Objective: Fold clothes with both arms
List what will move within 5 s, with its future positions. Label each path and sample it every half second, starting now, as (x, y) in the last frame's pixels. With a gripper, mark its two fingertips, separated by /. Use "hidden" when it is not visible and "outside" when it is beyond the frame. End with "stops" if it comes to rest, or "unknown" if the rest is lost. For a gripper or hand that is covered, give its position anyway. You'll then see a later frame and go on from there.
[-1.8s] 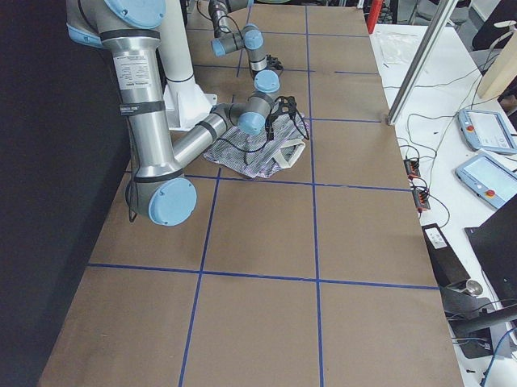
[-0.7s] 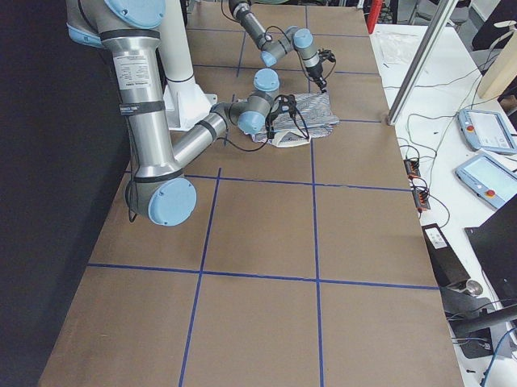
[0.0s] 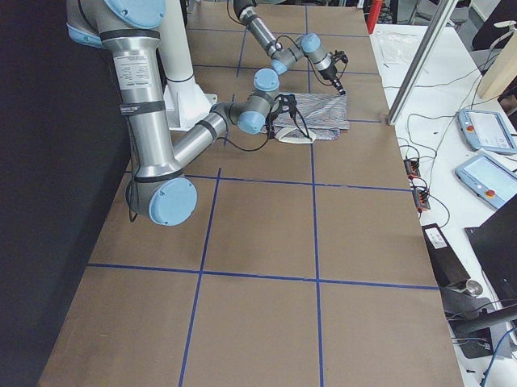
robot's left gripper: (342, 95)/(342, 95) (345, 95)/(346, 96) (347, 94)/(347, 94) (349, 84)/(353, 90) (338, 75)/(341, 82) (323, 62)/(326, 70) (314, 57)/(317, 64) stops
robot's right gripper: (270, 119)/(271, 137) (270, 119)/(272, 138) (271, 119)/(272, 138) (272, 120)/(274, 138) (279, 115)/(281, 132) (278, 106)/(283, 121) (268, 98)/(276, 109) (258, 102)/(269, 109) (257, 107)/(267, 112) (258, 110)/(267, 114) (258, 114)/(266, 118)

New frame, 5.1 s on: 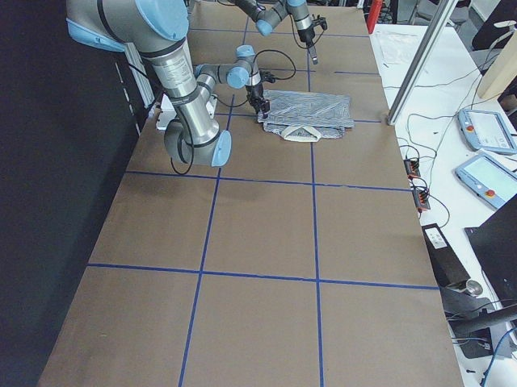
robot's right gripper: (258, 114)/(266, 118) (259, 116)/(265, 118) (261, 116)/(263, 116) (267, 115)/(267, 115) (271, 125)/(271, 125) (252, 134)/(252, 135) (264, 124)/(263, 135) (299, 116)/(300, 129) (311, 118)/(315, 128) (309, 125)/(315, 135) (308, 128)/(313, 138)

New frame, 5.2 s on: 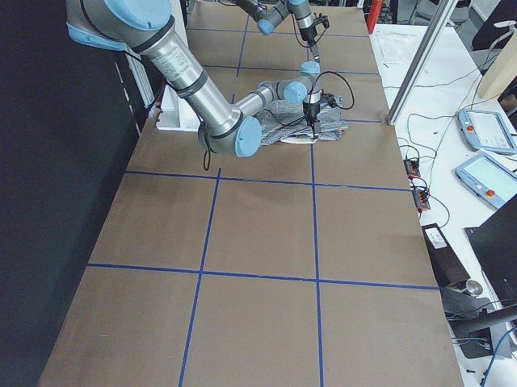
striped shirt with white collar: (299, 121) (302, 128) (304, 133) stops
robot's left gripper: (315, 57)/(318, 64) (316, 57)/(318, 64) (316, 57)/(318, 64) (316, 57)/(318, 64) (316, 55)/(318, 62) (316, 55)/(318, 61) (316, 55)/(318, 61) (316, 56)/(318, 62) (322, 67)/(325, 74) (307, 79)/(309, 85) (279, 91)/(284, 97)
robot's right gripper: (309, 129)/(315, 139) (319, 145)/(326, 155) (332, 146)/(342, 157) (335, 133)/(344, 143) (334, 134)/(343, 143) (334, 140)/(344, 149) (345, 149)/(355, 158) (358, 155)/(369, 164) (356, 134)/(365, 148) (349, 126)/(355, 143) (347, 129)/(351, 146)

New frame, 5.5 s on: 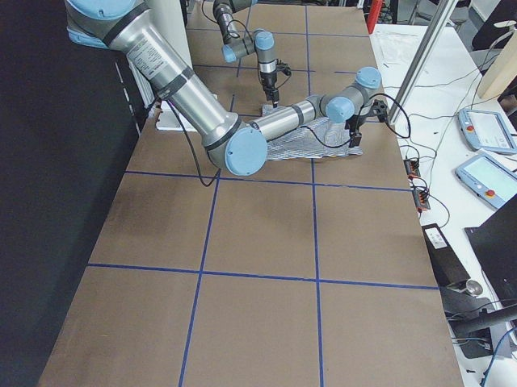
striped shirt with white collar: (307, 133) (307, 133) (307, 133) (306, 132) (305, 131) (302, 129) (300, 127) stops
robot's left gripper: (269, 102)/(275, 108) (264, 105)/(270, 112) (265, 106)/(269, 112) (267, 109)/(267, 109) (264, 96)/(264, 96) stops
robot's right gripper: (346, 130)/(350, 147) (346, 131)/(350, 148) (346, 132)/(350, 149) (345, 134)/(349, 151) (331, 130)/(330, 147) (296, 128)/(288, 142) (271, 126)/(258, 137) (263, 125)/(251, 135) (267, 130)/(255, 139) (266, 131)/(257, 139) (264, 130)/(263, 131)

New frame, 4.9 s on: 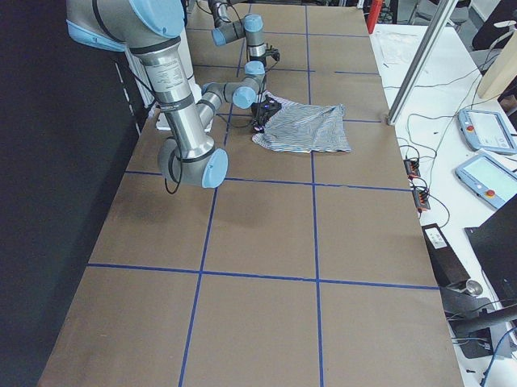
striped shirt with white collar: (301, 126) (295, 124) (290, 121) (291, 121) (300, 122) (305, 123) stops
robot's left gripper: (262, 93)/(262, 93) (262, 92)/(262, 92) (247, 87)/(247, 87) (249, 80)/(249, 80) (279, 76)/(279, 77) (298, 87)/(298, 87) (330, 85)/(337, 87) (340, 69)/(351, 71) (339, 54)/(349, 56) (339, 50)/(349, 51) (338, 50)/(348, 51)
robot's right gripper: (264, 131)/(262, 133) (265, 125)/(264, 126) (255, 118)/(254, 118) (261, 110)/(260, 111) (299, 107)/(298, 108) (316, 119)/(316, 120) (338, 118)/(335, 127) (346, 111)/(343, 126) (326, 105)/(326, 117) (312, 115)/(314, 125) (316, 124)/(320, 133)

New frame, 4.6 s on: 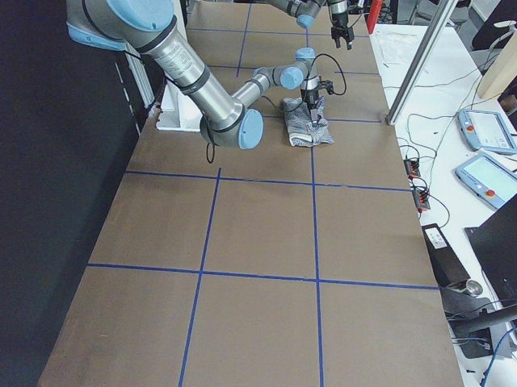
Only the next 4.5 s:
robot's left gripper: (339, 50)/(348, 51) (338, 50)/(348, 51) (338, 49)/(348, 51) (338, 49)/(348, 51) (335, 44)/(343, 46) (339, 16)/(341, 21) outside outside outside outside
robot's right gripper: (312, 118)/(315, 127) (319, 125)/(323, 134) (335, 137)/(341, 145) (351, 140)/(359, 148) (355, 132)/(364, 142) (349, 140)/(359, 153) (323, 172)/(335, 191) (296, 208)/(304, 234) (285, 220)/(291, 248) (281, 226)/(285, 254)

